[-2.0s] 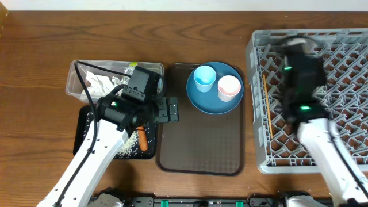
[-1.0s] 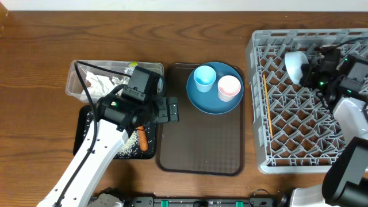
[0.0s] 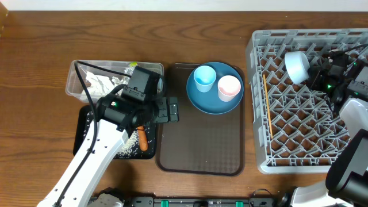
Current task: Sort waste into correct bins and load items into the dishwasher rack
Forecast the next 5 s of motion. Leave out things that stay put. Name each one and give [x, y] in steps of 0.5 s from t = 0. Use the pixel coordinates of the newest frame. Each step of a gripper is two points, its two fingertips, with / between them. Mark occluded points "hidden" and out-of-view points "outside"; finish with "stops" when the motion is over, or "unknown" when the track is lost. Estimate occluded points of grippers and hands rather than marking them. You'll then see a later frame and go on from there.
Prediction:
robot's left gripper: [151, 111]/[180, 109] [151, 111]/[180, 110] [151, 111]/[180, 109] [151, 111]/[180, 109] [151, 111]/[180, 109] [151, 111]/[180, 109] [151, 111]/[180, 109] [151, 111]/[180, 109] [151, 111]/[180, 109] [172, 73]/[192, 69] [192, 80]/[206, 76]
robot's right gripper: [308, 68]/[308, 68] [300, 68]/[300, 68] [304, 57]/[304, 57] [255, 75]/[255, 75] [217, 95]/[225, 92] [216, 100]/[229, 95] [213, 105]/[226, 99] [217, 103]/[230, 98] [268, 100]/[286, 101] [273, 101]/[295, 103] [273, 102]/[295, 104]

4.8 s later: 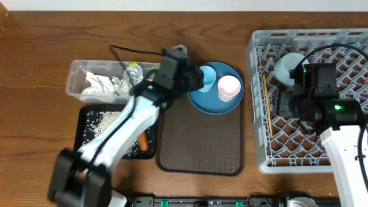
light blue cup: [205, 78] [205, 78] [205, 80] [203, 78] [200, 74] [203, 77] [212, 90] [220, 102] [225, 107] [227, 105] [225, 102]
robot's left gripper: [190, 76]/[205, 73] [193, 82]/[206, 78] [196, 81]/[202, 80] [197, 79]/[198, 79] [180, 66]/[181, 66] [193, 81]/[193, 81] [208, 97]/[209, 97] [215, 103]/[215, 103] [217, 103]/[218, 103] [218, 100]/[219, 100] [218, 107]/[219, 107]
robot's right gripper: [273, 101]/[295, 103] [273, 102]/[295, 104] [273, 103]/[295, 105] [273, 103]/[295, 105] [268, 106]/[291, 108] [235, 118]/[246, 106] [233, 125]/[233, 102] [235, 125]/[232, 104] [235, 124]/[232, 103] [233, 119]/[233, 104] [232, 111]/[232, 96]

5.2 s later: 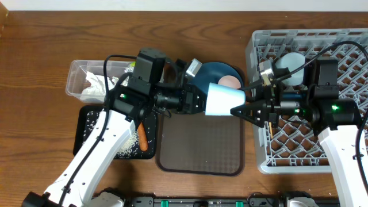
light blue cup: [224, 100] [235, 93] [278, 97] [289, 96] [297, 96] [293, 98] [289, 99] [288, 108] [286, 116] stops
robot's left gripper: [218, 106]/[220, 106] [213, 104]/[220, 104] [200, 104]/[214, 103] [194, 102]/[215, 102] stops
robot's right gripper: [231, 108]/[232, 95] [241, 98]/[246, 89] [278, 99]/[294, 99] [300, 99]/[319, 102] [294, 94]/[313, 97] [291, 98]/[309, 100] [285, 94]/[302, 96] [277, 93]/[294, 95] [278, 107]/[294, 109] [281, 115]/[298, 117] [281, 108]/[298, 111]

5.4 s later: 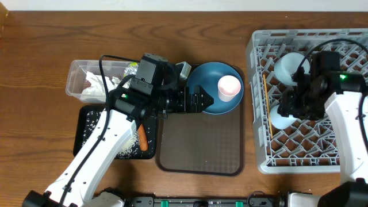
light blue cup: [283, 116] [279, 117] [276, 117] stops
pink cup: [229, 88] [229, 88] [229, 88] [229, 88] [229, 88] [229, 88] [229, 89] [227, 89] [214, 78] [198, 79] [212, 93]
robot's left gripper: [193, 102]/[215, 101] [193, 102]/[215, 101] [193, 102]/[215, 101] [193, 102]/[215, 101] [196, 88]/[220, 89] [219, 85]/[242, 87] [216, 87]/[234, 88] [220, 88]/[224, 88] [208, 68]/[209, 68] [186, 76]/[187, 76] [211, 93]/[211, 94]
robot's right gripper: [279, 111]/[295, 114] [276, 114]/[295, 116] [275, 115]/[296, 118] [276, 104]/[299, 107] [274, 103]/[298, 106] [272, 102]/[296, 106] [272, 103]/[295, 107] [272, 104]/[295, 108] [271, 105]/[295, 109] [246, 108]/[258, 102] [241, 106]/[245, 93]

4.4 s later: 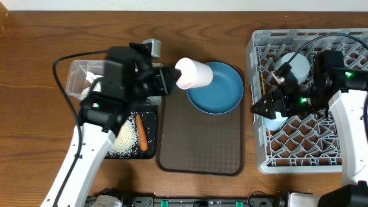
pink cup: [193, 74] [211, 92] [218, 99] [217, 97] [219, 96] [216, 89] [216, 92] [216, 94] [215, 97] [214, 100] [214, 101]
robot's left gripper: [183, 73]/[184, 73] [206, 91]/[207, 91] [211, 91]/[211, 92] [210, 89]/[211, 89] [209, 85]/[210, 85] [204, 83]/[205, 83] [205, 87]/[205, 87] [205, 88]/[205, 88] [204, 95]/[204, 95] [202, 102]/[203, 102] [202, 102]/[203, 102]
robot's right gripper: [250, 109]/[266, 107] [244, 105]/[248, 93] [231, 117]/[232, 99] [230, 117]/[231, 98] [231, 120]/[231, 102] [230, 117]/[231, 98] [231, 111]/[228, 90] [224, 113]/[220, 95] [223, 111]/[220, 96] stops

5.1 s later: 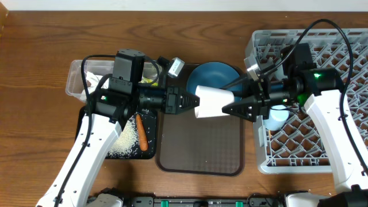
pink cup: [214, 102] [215, 98] [217, 98] [227, 92] [244, 82] [275, 76] [290, 79] [302, 85] [303, 90] [301, 94] [300, 95]
robot's left gripper: [202, 102]/[203, 102] [201, 100]/[202, 101] [200, 98]/[201, 98] [199, 95]/[201, 96] [192, 90]/[196, 91] [179, 90]/[198, 92] stops
robot's right gripper: [223, 109]/[220, 93] [223, 105]/[221, 90] [225, 103]/[223, 89] [224, 104]/[224, 92] [245, 89]/[251, 82] [279, 73]/[295, 74] [289, 75]/[307, 78] [299, 81]/[319, 84] [297, 83]/[316, 86] [296, 86]/[314, 90] [294, 87]/[312, 91]

